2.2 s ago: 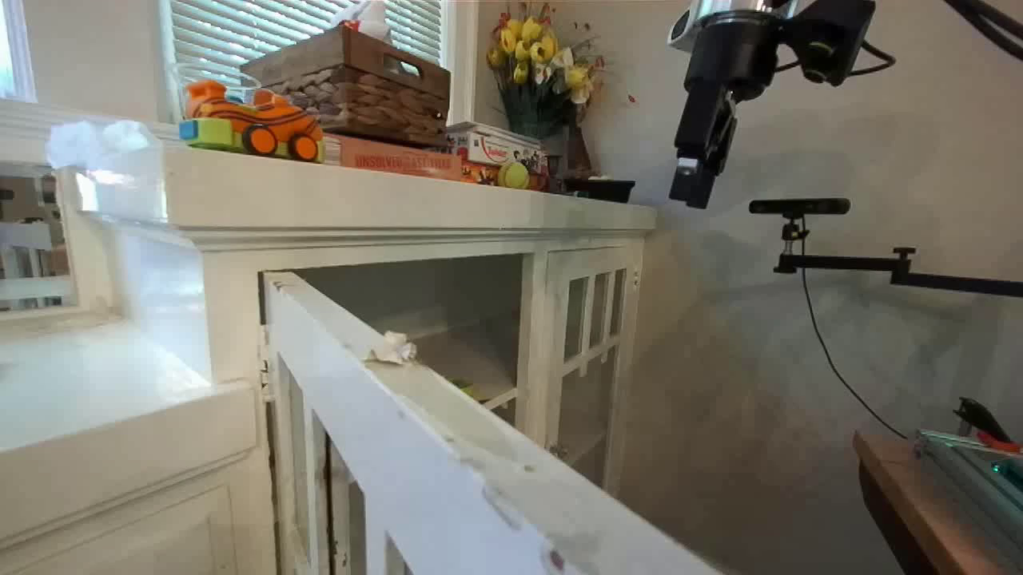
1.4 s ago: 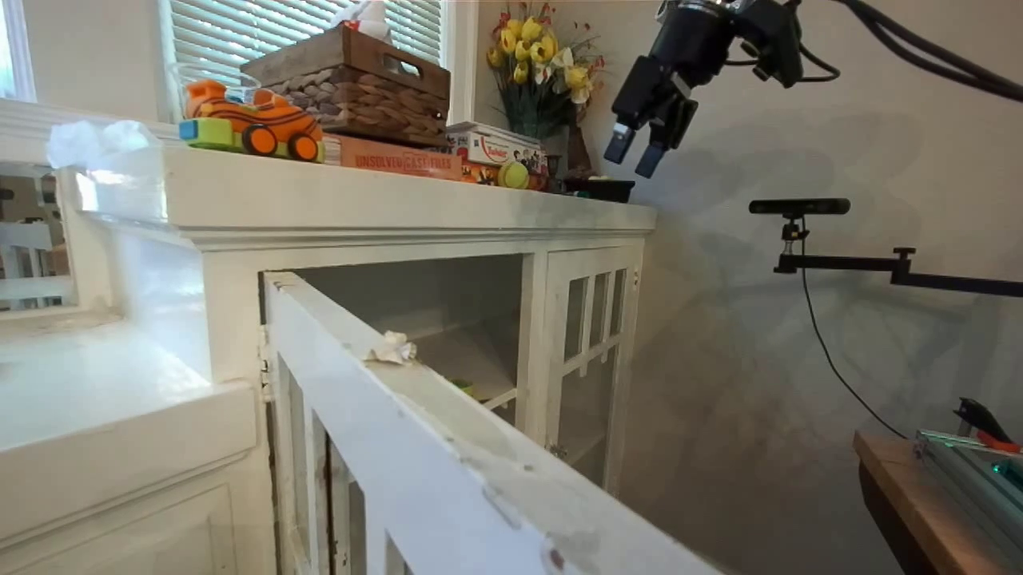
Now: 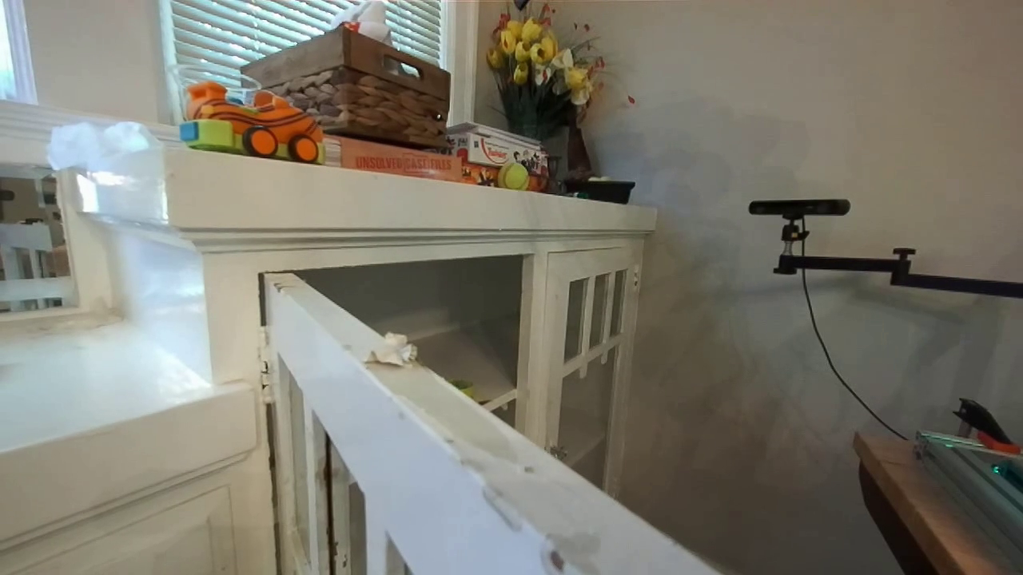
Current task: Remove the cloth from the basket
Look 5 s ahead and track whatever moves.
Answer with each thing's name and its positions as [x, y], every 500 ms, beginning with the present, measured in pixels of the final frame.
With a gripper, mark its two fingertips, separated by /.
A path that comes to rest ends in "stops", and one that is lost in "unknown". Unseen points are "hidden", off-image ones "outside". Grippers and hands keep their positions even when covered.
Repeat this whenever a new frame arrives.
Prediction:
white cloth with red pattern: [369, 38] [369, 38] [369, 38] [369, 38] [369, 38] [369, 38] [369, 38] [370, 39] [373, 36] [384, 28] [400, 21]
gripper: [516, 3]/outside [496, 2]/outside [492, 11]/outside [463, 22]/outside [435, 25]/outside [420, 36]/[370, 7] [401, 40]/[350, 10] [382, 53]/[353, 37] [371, 46]/[365, 43] [389, 0]/outside outside

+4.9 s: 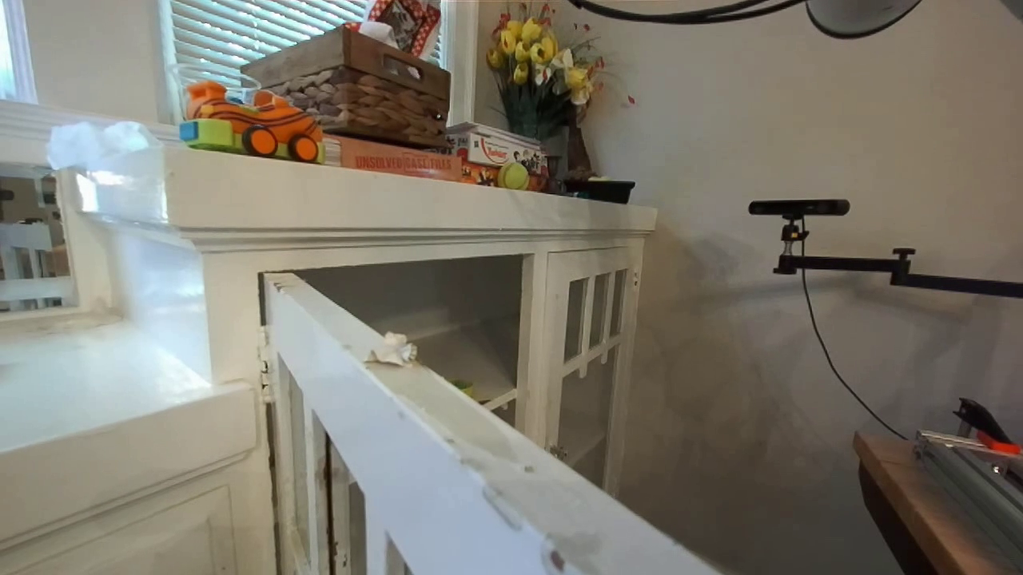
white cloth with red pattern: [398, 22] [404, 18] [426, 17] [451, 23] [467, 40] [480, 57] [487, 74] [487, 95] stops
gripper: outside outside outside outside outside outside [495, 20]/[491, 18] [510, 38]/[489, 32] [505, 40]/[463, 23] [492, 15]/outside [481, 28]/[434, 3]

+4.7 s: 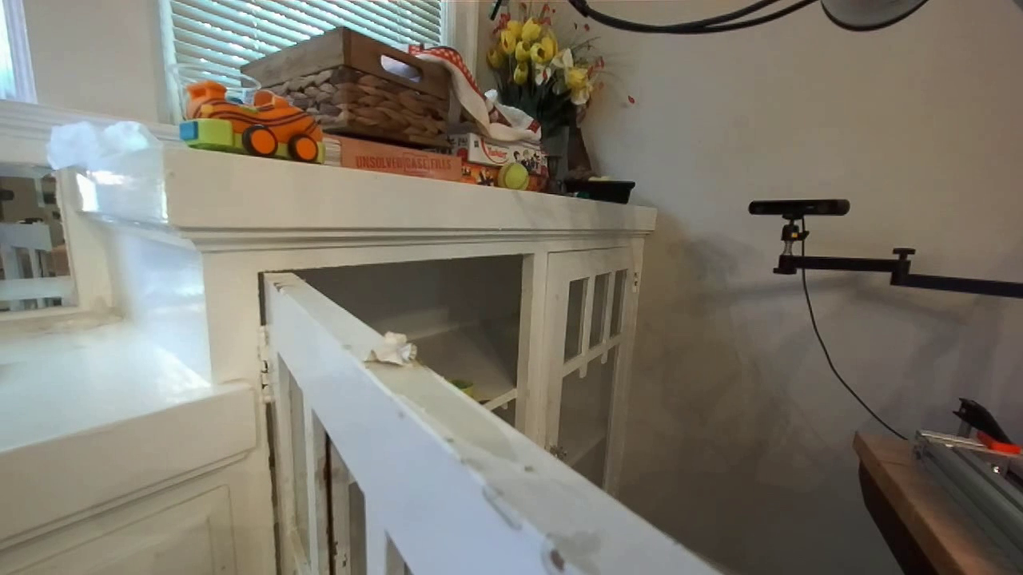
white cloth with red pattern: [486, 102] [486, 102] [486, 102] [485, 102] [481, 95] [475, 76] [484, 70] [490, 75] [493, 84] [494, 98] [495, 105]
gripper: [491, 16]/outside [471, 39]/[424, 13] [458, 57]/[413, 32] [439, 68]/[415, 55] [427, 56]/[425, 55] [450, 9]/[448, 8] [489, 4]/[487, 3] outside [511, 16]/[509, 15] [509, 51]/[508, 50] [514, 72]/[505, 69]

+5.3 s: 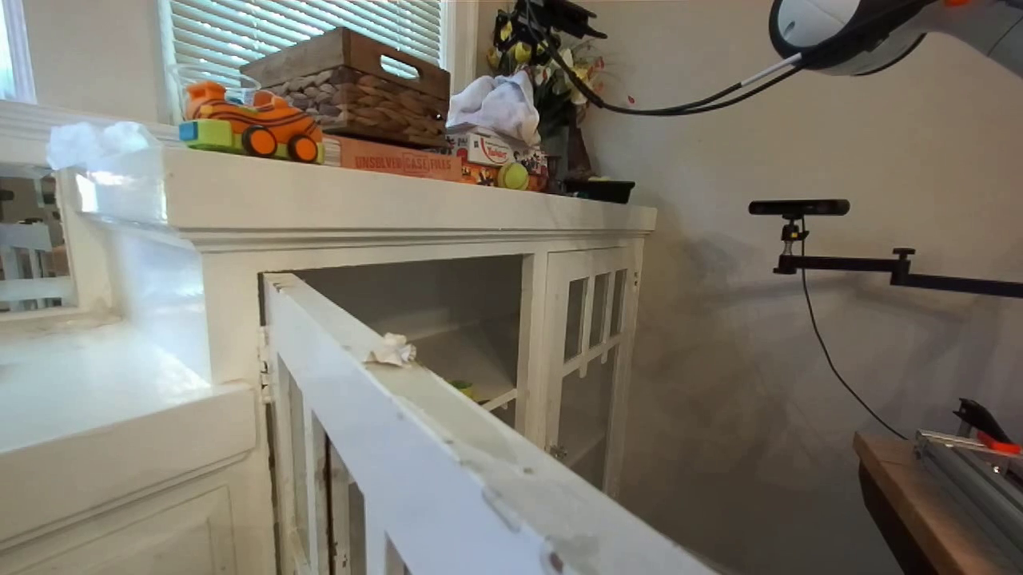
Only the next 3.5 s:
gripper: [523, 75]/[501, 66] [533, 70]/[496, 56] [535, 80]/[497, 68] [550, 85]/[510, 77] [548, 86]/[507, 78] [546, 83]/[505, 74] [547, 113]/[504, 111] [554, 105]/[512, 102]

